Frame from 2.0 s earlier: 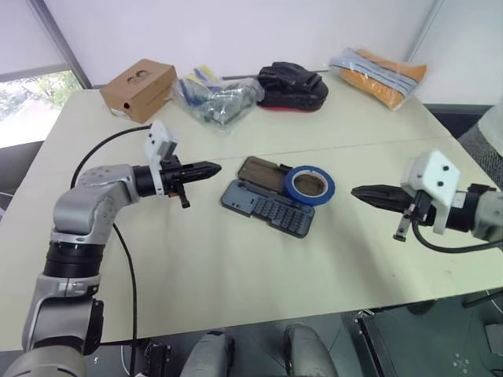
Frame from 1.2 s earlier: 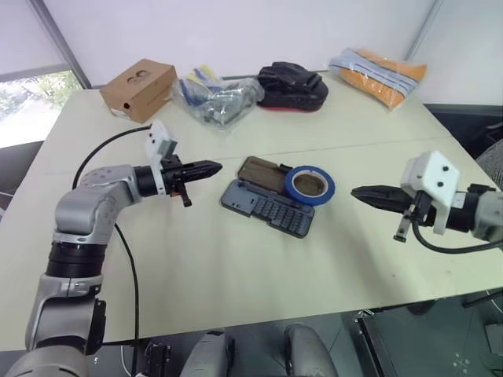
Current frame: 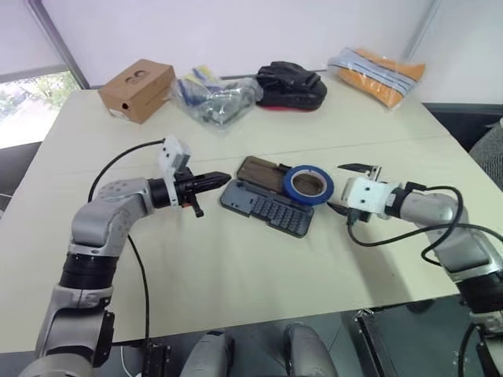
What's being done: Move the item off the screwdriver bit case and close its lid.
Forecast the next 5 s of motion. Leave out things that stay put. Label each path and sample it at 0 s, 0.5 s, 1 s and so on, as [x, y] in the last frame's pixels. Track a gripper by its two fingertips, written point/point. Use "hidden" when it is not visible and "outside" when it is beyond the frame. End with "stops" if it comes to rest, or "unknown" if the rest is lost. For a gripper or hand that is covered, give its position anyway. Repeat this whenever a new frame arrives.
blue tape roll: [308, 185] [321, 181] [312, 183] [310, 177] [351, 138] [498, 152] [457, 170] [449, 177] [451, 185] [453, 186] [455, 188]
right gripper: [326, 203]/[337, 167] [320, 210]/[329, 177] [315, 208]/[323, 176] [323, 187]/[325, 182] [362, 150]/[365, 146] [495, 157]/[498, 154] [456, 173]/[452, 163] [446, 185]/[451, 173] [437, 170]/[444, 156] [381, 173]/[383, 166] [317, 179]/[315, 172]

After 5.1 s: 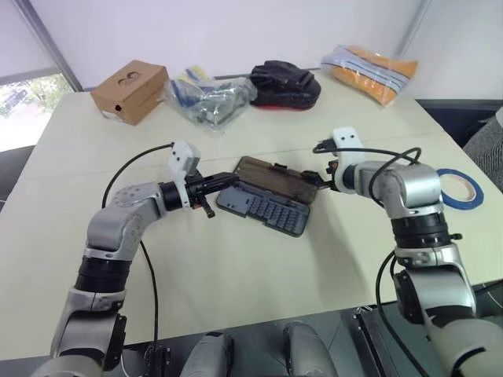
screwdriver bit case with tinted lid: [268, 196] [266, 196] [266, 196] [266, 196] [270, 202] [281, 220] [279, 221] [276, 225] [275, 232] stops
left gripper: [239, 176]/[239, 178] [237, 178]/[237, 180] [236, 177]/[236, 180] [235, 177]/[235, 179] [234, 176]/[234, 178] [230, 173]/[230, 175] [230, 173]/[230, 175] [231, 172]/[231, 175] [231, 172]/[231, 174] [232, 173]/[232, 176] [236, 191]/[236, 193]
right gripper: [304, 181]/[301, 174] [307, 183]/[305, 176] [308, 185]/[307, 178] [306, 191]/[305, 186] [305, 192]/[306, 188] [304, 189]/[304, 185] [304, 191]/[304, 188] [302, 197]/[302, 193] [301, 202]/[301, 199] [305, 207]/[304, 202] [303, 204]/[301, 197]

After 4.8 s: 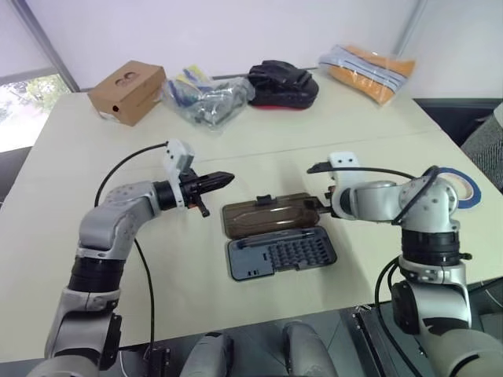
screwdriver bit case with tinted lid: [276, 235] [277, 235] [279, 236] [279, 236] [278, 236] [277, 236] [272, 232] [267, 231] stops
left gripper: [234, 175]/[234, 177] [240, 214]/[240, 216] [246, 252]/[245, 255] [250, 257]/[249, 260] [251, 255]/[250, 258] [250, 249]/[249, 253] [247, 240]/[247, 243] [244, 215]/[244, 217] [223, 161]/[224, 163] [238, 186]/[238, 188] [235, 195]/[235, 197]
right gripper: [308, 210]/[305, 202] [296, 195]/[295, 190] [284, 180]/[285, 178] [277, 195]/[277, 193] [281, 205]/[281, 202] [278, 204]/[282, 193] [278, 207]/[278, 195] [281, 217]/[277, 197] [279, 219]/[274, 190] [277, 218]/[272, 186] [297, 205]/[295, 167]

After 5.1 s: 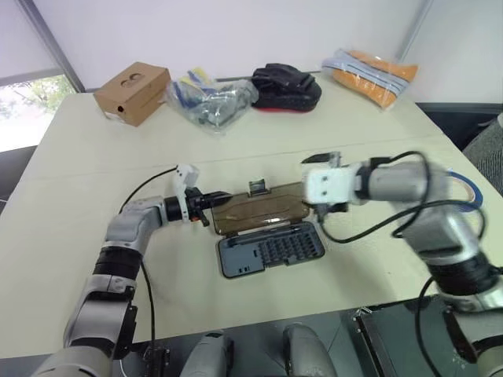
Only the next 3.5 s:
blue tape roll: [455, 191] [460, 195] [462, 196] [458, 197] [458, 196] [460, 196] stops
screwdriver bit case with tinted lid: [266, 229] [274, 245] [276, 248] [275, 249] [274, 249] [276, 247] stops
left gripper: [233, 195]/[233, 197] [247, 229]/[246, 232] [261, 246]/[260, 248] [260, 237]/[259, 239] [276, 206]/[276, 209] [281, 223]/[280, 225] stops
right gripper: [302, 202]/[300, 163] [341, 210]/[355, 168] [307, 233]/[321, 195] [286, 267]/[292, 236] [271, 268]/[270, 265] [270, 268]/[270, 264] [273, 268]/[272, 264] [281, 265]/[280, 261]

